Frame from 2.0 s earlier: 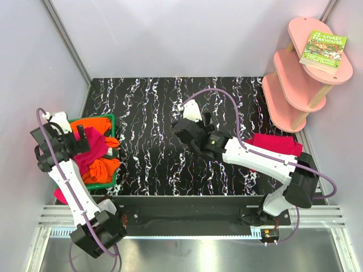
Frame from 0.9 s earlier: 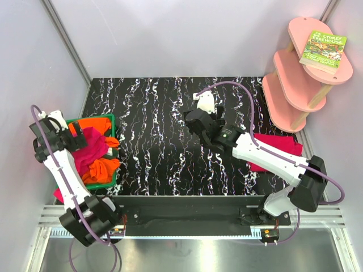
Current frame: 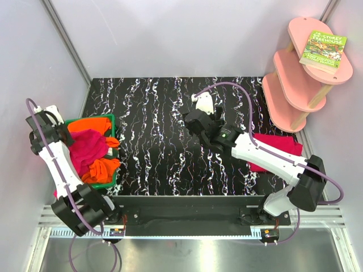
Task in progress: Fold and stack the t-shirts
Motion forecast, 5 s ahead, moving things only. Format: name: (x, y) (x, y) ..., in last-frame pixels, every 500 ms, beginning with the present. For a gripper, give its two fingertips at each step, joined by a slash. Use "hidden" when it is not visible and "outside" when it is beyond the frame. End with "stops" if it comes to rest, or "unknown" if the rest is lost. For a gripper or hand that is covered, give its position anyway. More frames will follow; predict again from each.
crimson t-shirt: (81, 155) (98, 107) (142, 124) (163, 133) (190, 134) (199, 133) stops
robot's left gripper: (69, 141)/(69, 141) (86, 65)/(86, 65) (148, 85)/(148, 85) (187, 96)/(187, 96) (190, 100)/(197, 108) (161, 118)/(174, 129) (160, 132)/(172, 142) (161, 131)/(174, 141) (160, 135)/(173, 145) (162, 138)/(174, 148) (173, 148)/(183, 159)
robot's right gripper: (194, 124)/(214, 120) (193, 124)/(213, 120) (196, 122)/(217, 119) (201, 124)/(223, 122) (207, 125)/(229, 123) (207, 130)/(227, 128) (210, 147)/(223, 147) (208, 152)/(218, 153) (213, 154)/(214, 154) (215, 146)/(215, 146) (218, 132)/(218, 132)

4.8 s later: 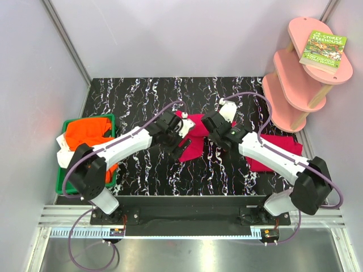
crimson t-shirt: (200, 132) (200, 132) (200, 132) (200, 132) (202, 130) (189, 121) (182, 116) (182, 121) (183, 117) stops
robot's left gripper: (170, 146)/(181, 156) (176, 154)/(184, 163) (177, 155)/(183, 162) (178, 154)/(185, 161) (178, 153)/(178, 153) (128, 103)/(128, 103) (102, 93)/(102, 93) (115, 112)/(115, 112) (119, 95)/(120, 95) (113, 96)/(126, 96) (115, 110)/(128, 110)
robot's right gripper: (216, 132)/(216, 132) (220, 132)/(220, 132) (220, 132)/(220, 132) (221, 132)/(221, 132) (223, 131)/(223, 131) (243, 98)/(243, 98) (256, 87)/(256, 87) (246, 104)/(246, 104) (240, 86)/(240, 86) (233, 92)/(243, 95) (231, 117)/(237, 119)

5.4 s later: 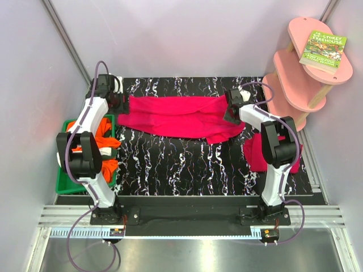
crimson t-shirt: (183, 117) (183, 117) (183, 117) (183, 117) (183, 117) (183, 117) (183, 117) (183, 117) (183, 117) (178, 115) (170, 109)
robot's left gripper: (115, 113)/(128, 113) (115, 114)/(128, 114) (117, 115)/(128, 115) (120, 116)/(131, 115) (123, 113)/(132, 113) (121, 108)/(129, 107) (120, 113)/(124, 112) (118, 109)/(126, 109) (123, 110)/(125, 110) (122, 108)/(122, 108) (91, 73)/(91, 73)
robot's right gripper: (229, 120)/(234, 122) (231, 123)/(233, 124) (233, 123)/(233, 123) (236, 107)/(236, 107) (237, 111)/(237, 111) (237, 112)/(237, 112) (237, 112)/(237, 112) (236, 113)/(236, 113) (237, 114)/(237, 114) (237, 112)/(237, 112) (254, 73)/(254, 73)

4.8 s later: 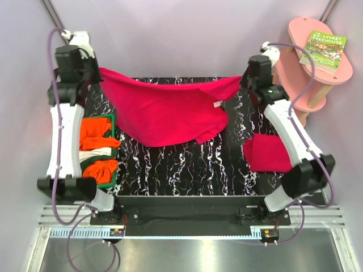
crimson t-shirt: (167, 109) (178, 107) (177, 124) (179, 135) (182, 100) (184, 86) (183, 124) (193, 149) (187, 145) stops
robot's left gripper: (98, 71)/(98, 71) (79, 84)/(79, 84) (59, 103)/(59, 103) (102, 107)/(102, 107) (102, 65)/(102, 65) (95, 86)/(95, 86) (64, 104)/(64, 104) (103, 104)/(103, 104) (122, 107)/(122, 107) (125, 105)/(125, 105) (119, 102)/(131, 102)
robot's right gripper: (247, 77)/(247, 77) (269, 57)/(269, 57) (307, 53)/(307, 53) (261, 62)/(261, 62) (258, 35)/(258, 35) (269, 55)/(269, 55) (328, 34)/(328, 34) (262, 48)/(262, 48) (240, 78)/(240, 78) (232, 74)/(232, 74) (222, 75)/(231, 76)

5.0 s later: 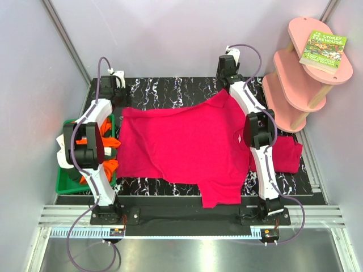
robot's left gripper: (119, 102)/(131, 102) (115, 95)/(130, 95) (118, 110)/(131, 110) (117, 110)/(130, 110) (118, 111)/(130, 110) (134, 124)/(141, 125) (136, 131)/(144, 132) (137, 134)/(145, 135) (137, 136)/(145, 136) (137, 140)/(144, 140) (137, 141)/(144, 142)
robot's right gripper: (222, 75)/(231, 76) (225, 80)/(232, 81) (221, 97)/(226, 99) (226, 91)/(231, 93) (230, 100)/(230, 100) (227, 105)/(233, 107) (228, 89)/(234, 92) (221, 108)/(221, 108) (218, 103)/(218, 103) (218, 106)/(218, 106) (217, 106)/(217, 106)

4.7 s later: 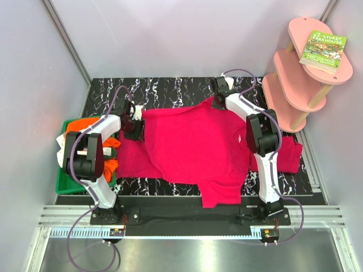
robot's right gripper: (218, 108)/(218, 108) (216, 108)/(216, 108) (219, 102)/(219, 102) (217, 93)/(219, 94) (220, 89)/(227, 92) (240, 81)/(246, 85) (232, 86)/(238, 89) (227, 89)/(233, 93) (228, 90)/(230, 92) stops

